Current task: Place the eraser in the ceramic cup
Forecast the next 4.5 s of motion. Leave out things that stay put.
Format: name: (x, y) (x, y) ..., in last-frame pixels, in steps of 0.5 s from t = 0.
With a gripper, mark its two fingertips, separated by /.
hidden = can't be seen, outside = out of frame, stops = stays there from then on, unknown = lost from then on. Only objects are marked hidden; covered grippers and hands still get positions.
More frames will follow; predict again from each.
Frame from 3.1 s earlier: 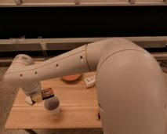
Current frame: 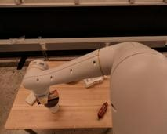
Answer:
black and orange eraser: (47, 97) (48, 97) (48, 97) (48, 97) (50, 97) (51, 98) (52, 98) (52, 98) hidden hidden
white ceramic cup: (52, 104) (52, 104) (52, 103) (53, 102) (54, 101) (56, 100) (56, 100) stops
robot's right gripper: (43, 101)/(41, 95) (43, 101)/(41, 95) (43, 102)/(41, 94) (44, 105)/(41, 91) (45, 103)/(43, 94) (46, 103)/(44, 94) (48, 109)/(44, 89) (48, 106)/(46, 91) (49, 106)/(47, 90) (51, 109)/(47, 86)

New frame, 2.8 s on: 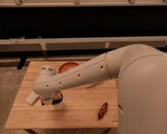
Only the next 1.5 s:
robot's right gripper: (47, 107)/(44, 91) (48, 109)/(45, 89) (48, 105)/(46, 92) (50, 110)/(47, 86)

